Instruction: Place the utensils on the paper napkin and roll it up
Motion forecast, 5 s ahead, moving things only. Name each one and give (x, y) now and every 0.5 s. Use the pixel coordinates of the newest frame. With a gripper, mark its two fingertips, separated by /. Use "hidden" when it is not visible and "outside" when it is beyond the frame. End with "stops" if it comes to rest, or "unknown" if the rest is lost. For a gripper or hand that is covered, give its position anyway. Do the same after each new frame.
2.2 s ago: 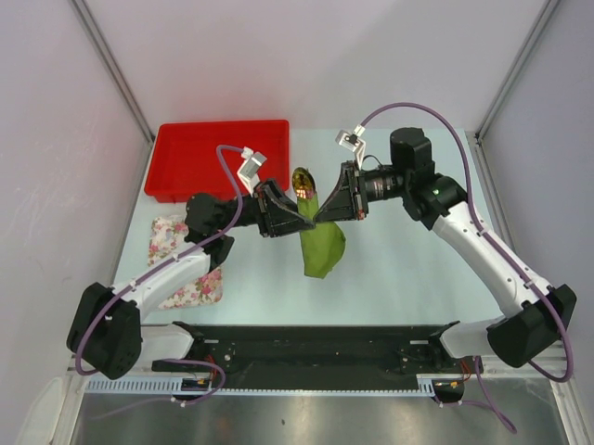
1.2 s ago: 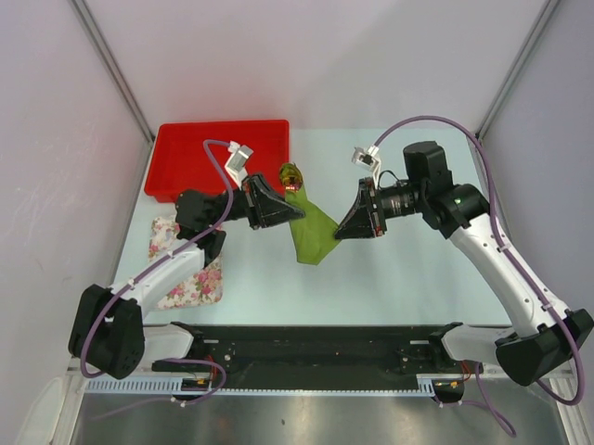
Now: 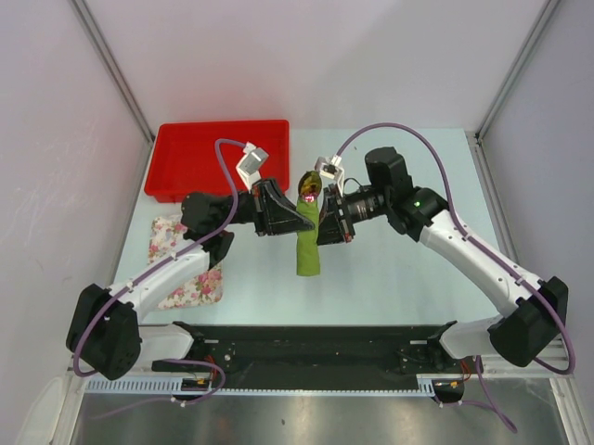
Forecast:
green napkin roll with gold utensils: (308, 224) (308, 201) (301, 190) (301, 185) (303, 184) (303, 183) (308, 172) stops
robot's left gripper: (315, 224)/(315, 224) (303, 195)/(303, 195) (298, 185)/(298, 185) (303, 182)/(303, 182) (308, 183)/(308, 183) (307, 180)/(307, 180) (301, 193)/(303, 193) (310, 192)/(310, 191) (313, 180)/(313, 179) stops
robot's right gripper: (304, 244)/(304, 244) (331, 200)/(336, 198) (325, 195)/(334, 191) (302, 206)/(312, 200) (301, 210)/(304, 206) (300, 211)/(300, 211) (304, 201)/(304, 201) stops

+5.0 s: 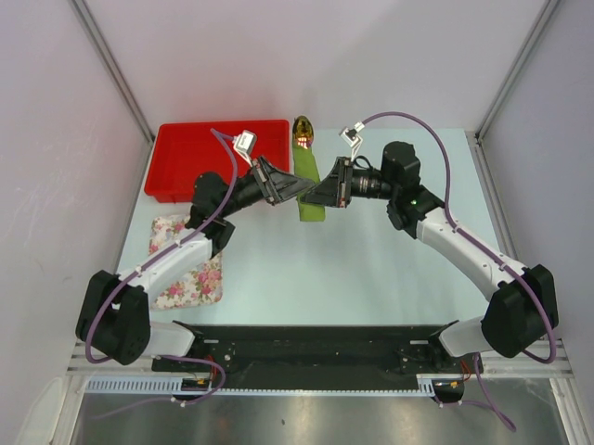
green napkin roll with gold utensils: (307, 171) (307, 171) (307, 172) (289, 154) (269, 128) (271, 152) (274, 159) stops
robot's left gripper: (314, 183)/(314, 182) (312, 184)/(312, 184) (310, 184)/(310, 184) (290, 157)/(290, 157) (272, 136)/(272, 136) (274, 161)/(274, 161) (277, 169)/(277, 169) (276, 175)/(278, 174) (271, 172)/(278, 168) (251, 169)/(268, 164) (210, 122)/(240, 122)
robot's right gripper: (302, 198)/(302, 197) (303, 198)/(303, 198) (303, 198)/(305, 197) (315, 192)/(326, 191) (324, 198)/(337, 198) (327, 199)/(340, 199) (327, 201)/(340, 202) (326, 202)/(339, 203) (326, 202)/(339, 204) (327, 202)/(340, 204) (353, 189)/(370, 187)

